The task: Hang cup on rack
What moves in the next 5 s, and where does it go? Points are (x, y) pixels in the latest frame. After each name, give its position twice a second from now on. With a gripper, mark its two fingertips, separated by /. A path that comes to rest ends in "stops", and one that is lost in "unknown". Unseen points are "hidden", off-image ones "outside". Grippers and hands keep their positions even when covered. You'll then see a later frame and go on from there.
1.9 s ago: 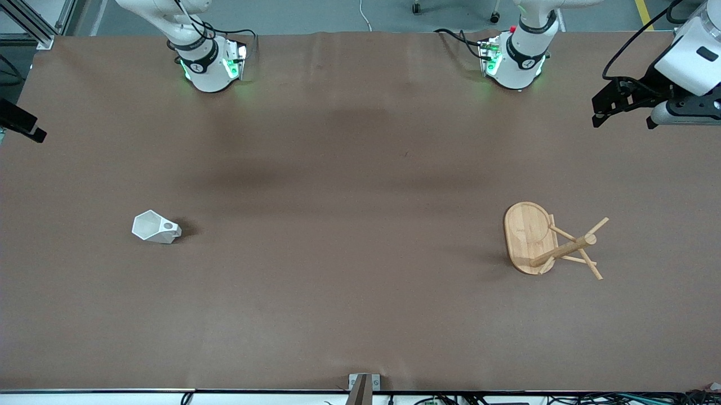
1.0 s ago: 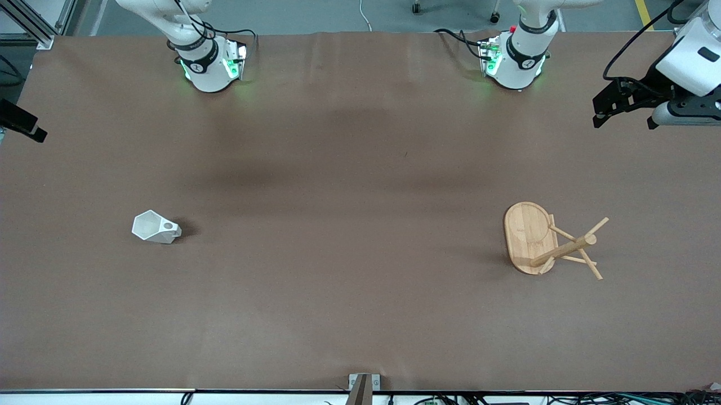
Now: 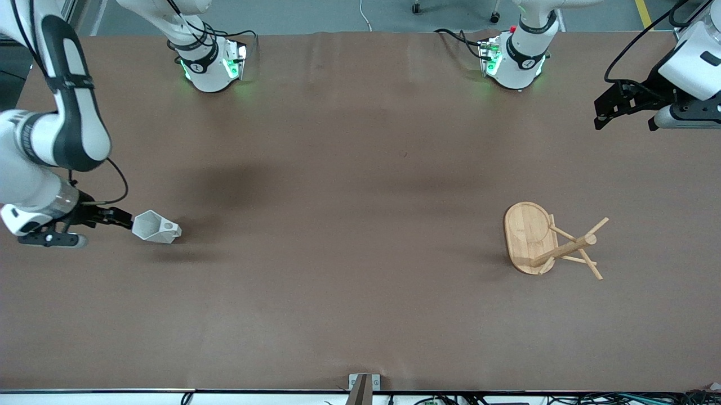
white faceted cup: (155, 227) (155, 227) (155, 227) (157, 227) (175, 218) (263, 192) (342, 161) (371, 154) (378, 150) stops
robot's left gripper: (596, 131)/(645, 132) (597, 131)/(645, 132) (597, 131)/(645, 132) (597, 131)/(645, 132) (597, 131)/(645, 132) (597, 131)/(645, 132) (550, 135)/(594, 143) (440, 87)/(480, 110) (399, 89)/(423, 128) (402, 117)/(416, 159) (392, 125)/(404, 166)
robot's right gripper: (94, 224)/(127, 225) (120, 226)/(149, 226) (133, 227)/(146, 226) (142, 228)/(143, 228) (141, 221)/(143, 221) (256, 198)/(257, 198) (336, 166)/(336, 165) (365, 160)/(365, 159) (369, 157)/(370, 157) (370, 156)/(370, 156) (375, 151)/(376, 150)

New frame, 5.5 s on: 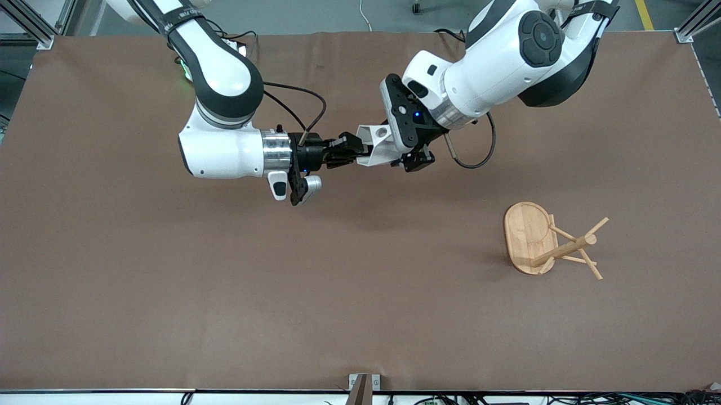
white faceted cup: (383, 145) (384, 146) (388, 151) (409, 167) (457, 192) (504, 217) (513, 219) (521, 222) (529, 227) (536, 233) (542, 235)
robot's left gripper: (384, 129)/(394, 165) (385, 132)/(394, 164) (389, 135)/(398, 167) (414, 157)/(428, 188) (454, 187)/(480, 208) (495, 200)/(522, 214) (499, 202)/(525, 214) (509, 206)/(534, 216) (516, 211)/(542, 221) (523, 216)/(548, 226) (528, 219)/(553, 228)
robot's right gripper: (377, 151)/(378, 150) (377, 151)/(378, 150) (349, 165)/(361, 157) (235, 221)/(261, 217) (112, 234)/(148, 235) (29, 175)/(76, 180) outside/(43, 134) (1, 130)/(47, 138) stops

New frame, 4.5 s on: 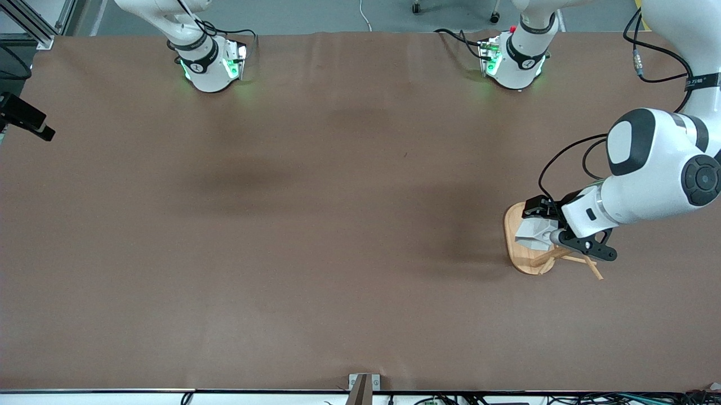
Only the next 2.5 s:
white faceted cup: (536, 233) (542, 235) (548, 244) stops
robot's left gripper: (523, 216)/(548, 226) (528, 219)/(553, 228) (531, 220)/(561, 230) (539, 218)/(574, 226) (583, 185)/(627, 191) (600, 137)/(648, 143)

